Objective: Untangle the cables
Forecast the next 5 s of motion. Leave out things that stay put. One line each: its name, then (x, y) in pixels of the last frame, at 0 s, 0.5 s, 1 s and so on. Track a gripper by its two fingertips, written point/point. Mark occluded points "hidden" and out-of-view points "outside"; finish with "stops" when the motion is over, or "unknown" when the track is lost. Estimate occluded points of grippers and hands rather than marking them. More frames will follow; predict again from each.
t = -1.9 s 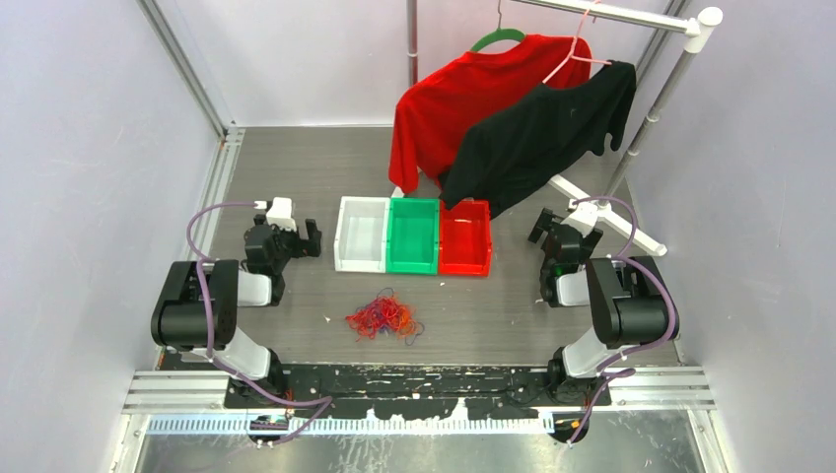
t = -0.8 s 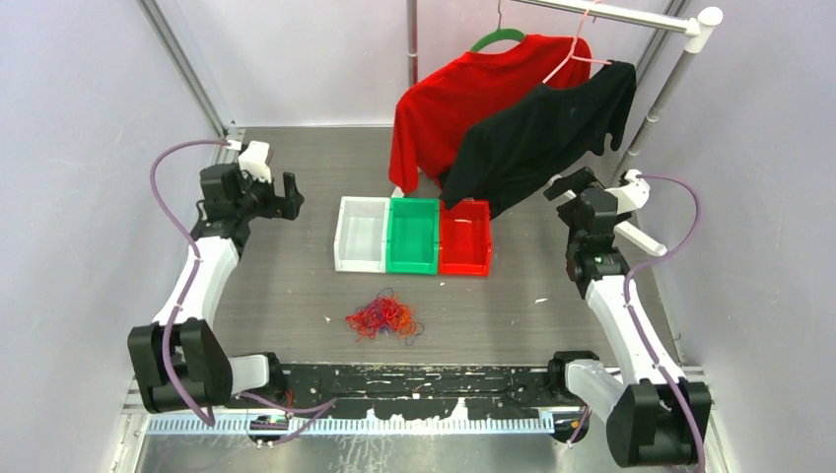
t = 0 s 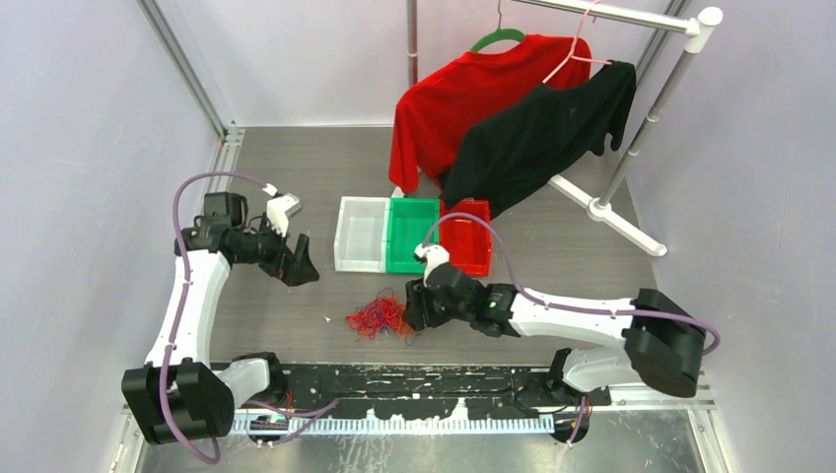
red cable: (375, 316) (374, 316) (375, 314) (375, 312) (369, 316) (358, 315) (355, 299) (348, 294) (354, 291) (357, 287) (365, 277)
red cable bundle: (372, 318) (371, 318) (372, 315) (374, 314) (367, 319) (358, 316) (358, 303) (349, 299) (358, 298) (361, 300) (378, 301)
robot's left gripper: (294, 259)/(318, 275) (296, 267)/(318, 283) (299, 265)/(320, 284) (334, 279)/(346, 305) (354, 286)/(360, 308) (358, 294)/(358, 295) (353, 272)/(354, 273) (351, 265)/(352, 266) (358, 272)/(358, 273) (359, 264)/(360, 265) (356, 251)/(356, 252)
robot's right gripper: (405, 316)/(422, 309) (391, 309)/(399, 305) (390, 299)/(391, 298) (381, 291)/(382, 291) (366, 298)/(367, 298) (362, 294)/(362, 294) (362, 275)/(388, 267) (357, 281)/(384, 269) (353, 260)/(381, 252) (342, 261)/(371, 253) (361, 282)/(387, 275)

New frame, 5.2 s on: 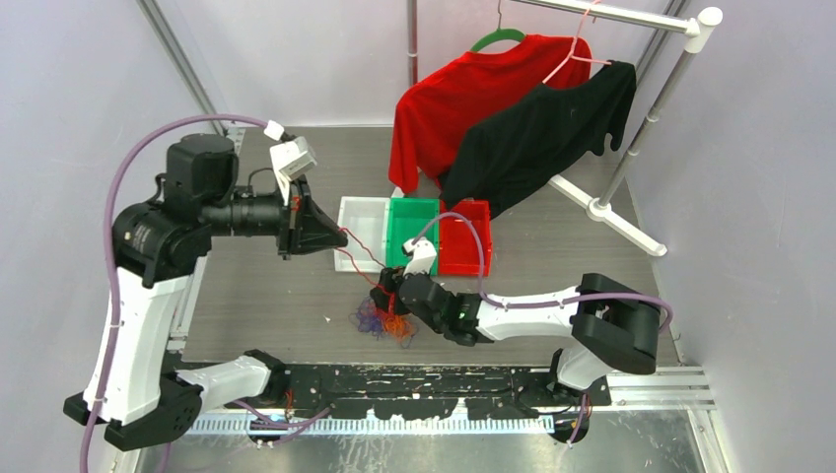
red cable: (370, 272) (336, 246) (333, 214) (285, 157) (233, 167) (288, 199) (323, 213) (321, 216) stops
red cable bundle: (387, 302) (398, 307) (398, 302) (375, 245) (244, 249) (341, 307) (396, 327) (376, 320) (356, 314) (351, 317) (349, 321)
robot's left gripper: (347, 237)/(348, 239) (317, 192)/(318, 194) (293, 148)/(294, 149) (217, 69)/(220, 70) (200, 55)/(203, 56) (274, 129)/(276, 131) (294, 149)/(295, 151) (292, 145)/(293, 147) stops
robot's right gripper: (373, 290)/(399, 284) (390, 301)/(414, 297) (385, 300)/(412, 297) (395, 314)/(423, 307) (388, 310)/(416, 300) (333, 307)/(354, 283) (350, 284)/(358, 277) (345, 301)/(361, 285) (365, 308)/(381, 290) (339, 296)/(356, 278) (332, 297)/(343, 285)

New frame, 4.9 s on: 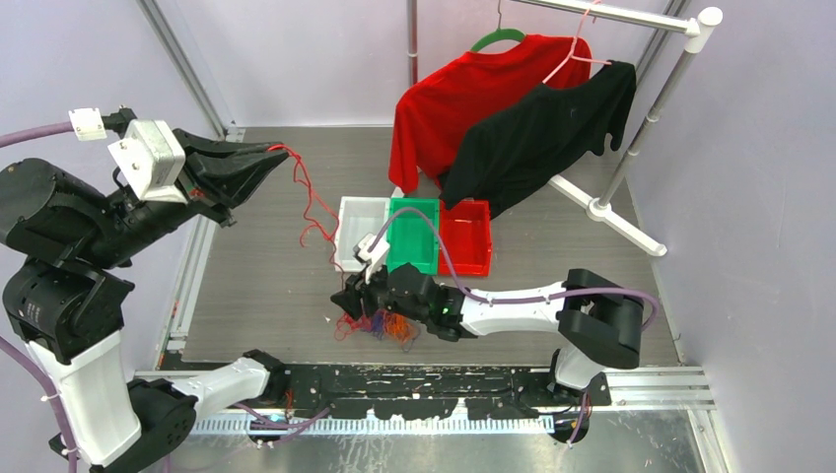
red cable: (317, 218) (304, 203) (244, 163) (196, 135) (246, 175) (296, 215) (324, 225) (339, 217) (354, 209) (359, 203) (365, 226)
red cable bundle: (351, 321) (339, 318) (351, 324) (365, 330) (369, 329) stops
robot's left gripper: (289, 142)/(291, 144) (261, 120)/(263, 122) (183, 61)/(186, 63) outside (50, 1)/(54, 2) (287, 111)/(289, 113) (333, 142)/(334, 143) (338, 129)/(340, 130) (349, 116)/(350, 117) (359, 105)/(360, 106) (378, 152)/(379, 153)
robot's right gripper: (332, 298)/(344, 284) (333, 300)/(342, 291) (349, 304)/(359, 297) (379, 317)/(390, 310) (378, 308)/(395, 297) (362, 276)/(384, 261) (355, 268)/(378, 254) (369, 254)/(393, 244) (397, 250)/(423, 245) (417, 250)/(443, 248) (426, 253)/(452, 252)

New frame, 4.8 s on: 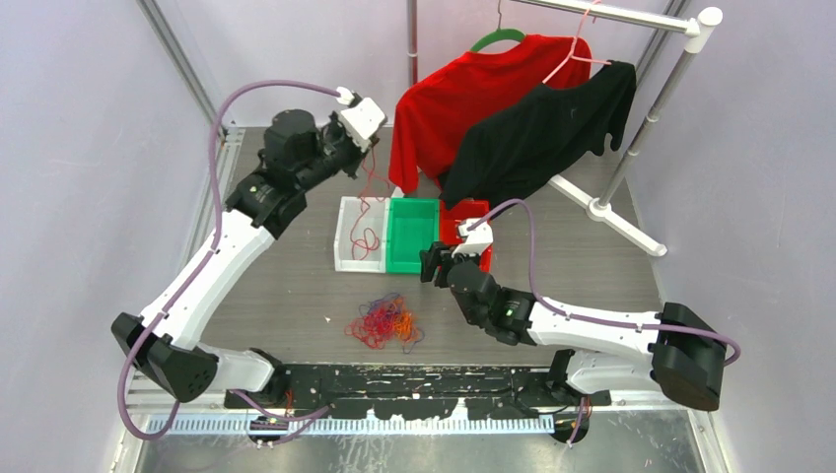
red cable: (366, 217) (363, 241) (365, 231) (365, 230) (365, 235) (366, 238) (366, 238) (364, 240) stops
robot's left gripper: (376, 135)/(377, 137) (364, 184)/(365, 185) (369, 144)/(369, 145) (364, 148)/(364, 149) (386, 171)/(386, 173) (382, 173)/(383, 174) (381, 181)/(382, 182) (367, 190)/(368, 191) (366, 203)/(367, 204) (356, 209)/(357, 210) (363, 222)/(363, 223)

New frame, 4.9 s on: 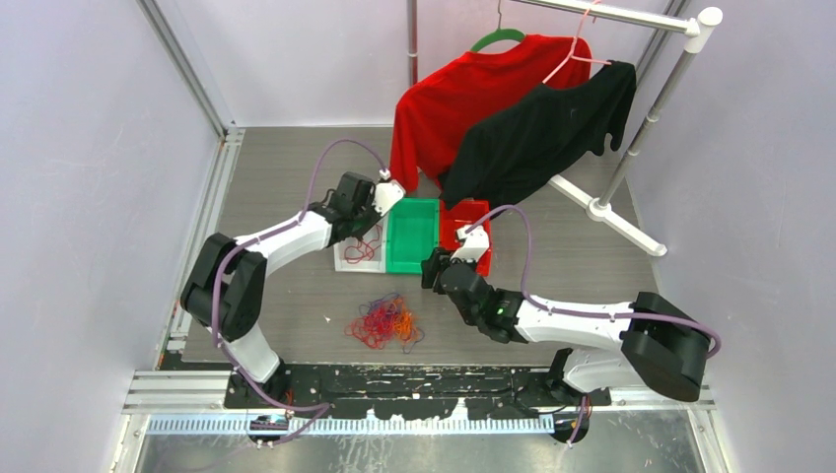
red cable bundle: (374, 327) (374, 327) (374, 327) (374, 327) (374, 327) (374, 327) (374, 327) (374, 327) (374, 329) (366, 336) (351, 363)
orange cable: (404, 325) (404, 325) (404, 325) (404, 325) (404, 325) (404, 325) (404, 325) (404, 325) (407, 321) (398, 314) (386, 311)
robot's left gripper: (361, 222)/(362, 223) (361, 208)/(373, 221) (355, 200)/(374, 220) (365, 204)/(369, 208) (365, 208)/(366, 209) (366, 221)/(367, 222) (354, 207)/(378, 229) (349, 228)/(369, 251) (350, 251)/(360, 264) (364, 274)/(372, 291) (367, 286)/(375, 313)
robot's right gripper: (424, 262)/(445, 262) (420, 261)/(440, 260) (418, 261)/(438, 260) (418, 262)/(438, 262) (419, 266)/(438, 265) (418, 267)/(438, 265) (410, 281)/(428, 277) (403, 312)/(417, 307) (409, 309)/(411, 308) (396, 300)/(397, 299) (383, 292)/(384, 291)

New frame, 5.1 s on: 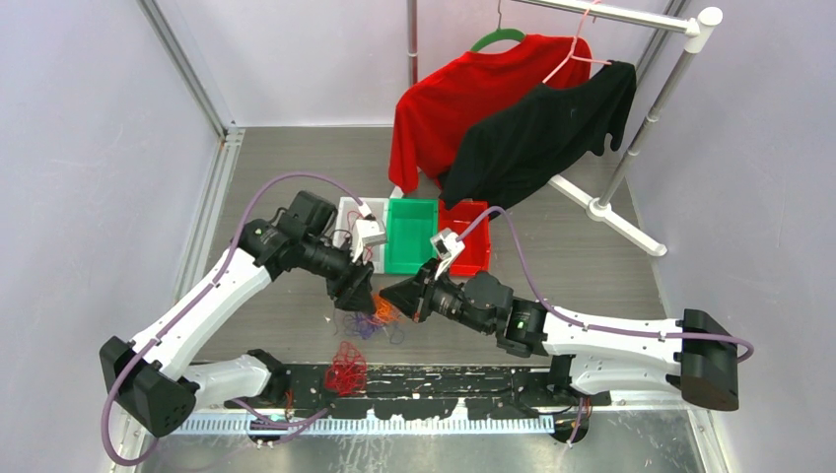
red cable bundle: (346, 371) (346, 371) (346, 372) (345, 376) (345, 375) (354, 344) (360, 336) (359, 336) (360, 329) (360, 288) (365, 274)
purple cable: (368, 323) (384, 320) (397, 317) (399, 314) (402, 313) (408, 317) stops
orange cable: (383, 310) (403, 312) (420, 313) (422, 307) (425, 304) (428, 309) (431, 314) (432, 315) (432, 315) hidden hidden
robot's left gripper: (371, 292)/(376, 310) (367, 304)/(367, 306) (341, 291)/(350, 321) (308, 248)/(329, 272) (302, 249)/(325, 269) (315, 250)/(333, 272) (344, 284)/(349, 313) (347, 294)/(352, 317) (348, 294)/(349, 295) (350, 250)/(351, 251) (344, 244)/(345, 245)
robot's right gripper: (381, 291)/(382, 290) (404, 275)/(405, 275) (417, 300)/(430, 293) (354, 355)/(360, 334) (346, 361)/(346, 353) (355, 324)/(355, 324) (363, 299)/(363, 299) (356, 291)/(356, 291) (351, 295)/(354, 291) (341, 293)/(353, 281) (346, 287)/(358, 276)

